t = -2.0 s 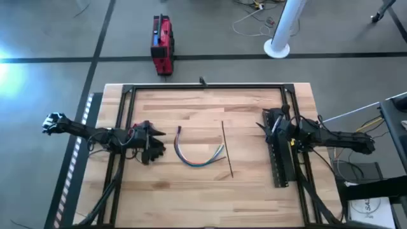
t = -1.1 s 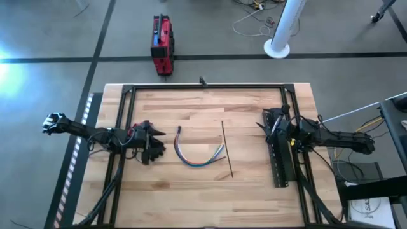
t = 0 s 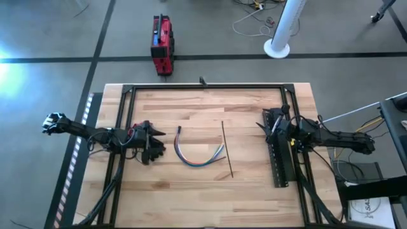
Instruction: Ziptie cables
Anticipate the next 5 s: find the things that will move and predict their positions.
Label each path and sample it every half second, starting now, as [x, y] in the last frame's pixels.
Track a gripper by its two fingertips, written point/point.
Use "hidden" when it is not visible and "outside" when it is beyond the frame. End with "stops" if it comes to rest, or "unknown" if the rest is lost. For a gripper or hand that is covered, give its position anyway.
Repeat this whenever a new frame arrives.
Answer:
right gripper: [262, 109]/[256, 122] [262, 109]/[256, 122] [262, 109]/[256, 121] [263, 108]/[256, 120] [259, 119]/[259, 134] [252, 121]/[254, 134] [241, 120]/[241, 132] [229, 118]/[227, 131] [224, 118]/[222, 129] [222, 118]/[221, 128] [219, 116]/[218, 125]

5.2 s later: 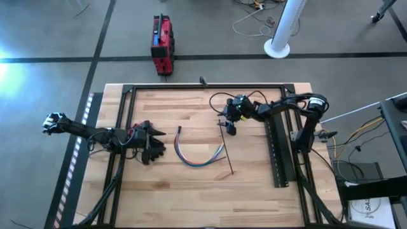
black zip tie: [226, 147] [226, 146] [228, 146] [228, 146] [228, 146] [231, 145] [235, 144] [230, 140] [231, 139] [233, 141] [234, 142]
right gripper: [218, 115]/[217, 124] [217, 118]/[218, 126] [218, 118]/[219, 125] [217, 118]/[217, 122] [217, 119]/[218, 125] [218, 120]/[218, 125] [218, 121]/[218, 123] [218, 114]/[218, 115] [225, 111]/[225, 113] [226, 113]/[226, 115] [228, 115]/[228, 117]

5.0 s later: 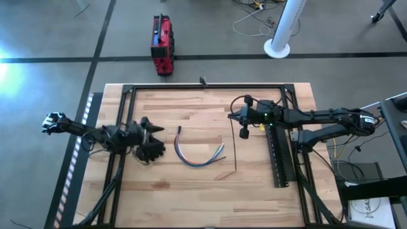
black zip tie: [234, 142] [235, 143] [237, 143] [238, 144] [238, 144] [238, 144] [237, 144] [237, 144] [228, 147] [220, 154] [217, 157]
left gripper: [165, 128]/[164, 144] [179, 136]/[180, 150] [193, 144]/[195, 157] [207, 151]/[211, 163] [211, 153]/[216, 165] [212, 157]/[214, 160] [213, 155]/[214, 157] [213, 153]/[214, 155] [216, 154]/[216, 155] [219, 155]/[219, 156] [219, 155]/[219, 156]
right gripper: [228, 115]/[228, 117] [229, 116]/[229, 117] [230, 116]/[230, 118] [231, 116]/[231, 118] [231, 116]/[231, 118] [231, 116]/[231, 118] [231, 117]/[231, 119] [230, 117]/[230, 119] [224, 118]/[224, 120] [216, 124]/[216, 126] [215, 129]/[215, 131]

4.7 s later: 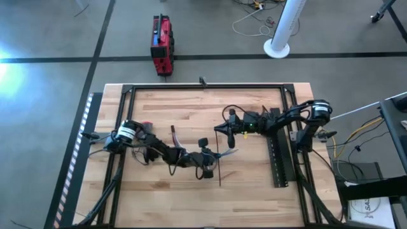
left gripper: [220, 155]/[220, 156] [219, 155]/[219, 156] [217, 154]/[217, 159] [216, 153]/[216, 162] [213, 144]/[214, 153] [216, 138]/[218, 147] [215, 136]/[218, 143] [216, 137]/[216, 140] stops
right gripper: [214, 128]/[214, 130] [216, 129]/[216, 131] [216, 131]/[216, 133] [216, 133]/[216, 135] [215, 135]/[215, 137] [213, 135]/[214, 137] [213, 135]/[214, 137] [213, 135]/[214, 137] [215, 134]/[216, 138] [222, 141]/[223, 147] [230, 162]/[232, 168]

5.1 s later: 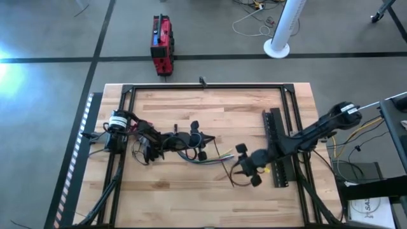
right gripper: [232, 167]/[234, 173] [227, 175]/[229, 181] [225, 178]/[227, 184] [227, 181]/[231, 188] [227, 184]/[232, 192] [223, 185]/[229, 192] [221, 181]/[226, 189] [223, 186]/[229, 193] [220, 184]/[224, 192] [218, 183]/[222, 192] [218, 186]/[223, 196]

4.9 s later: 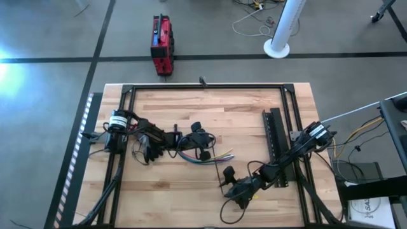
right gripper: [219, 186]/[223, 196] [216, 184]/[221, 194] [216, 181]/[220, 190] [215, 179]/[221, 188] [215, 177]/[221, 185] [214, 175]/[220, 182] [214, 174]/[219, 181] [214, 177]/[220, 186] [214, 181]/[220, 190] [214, 182]/[220, 192] [213, 173]/[219, 183]

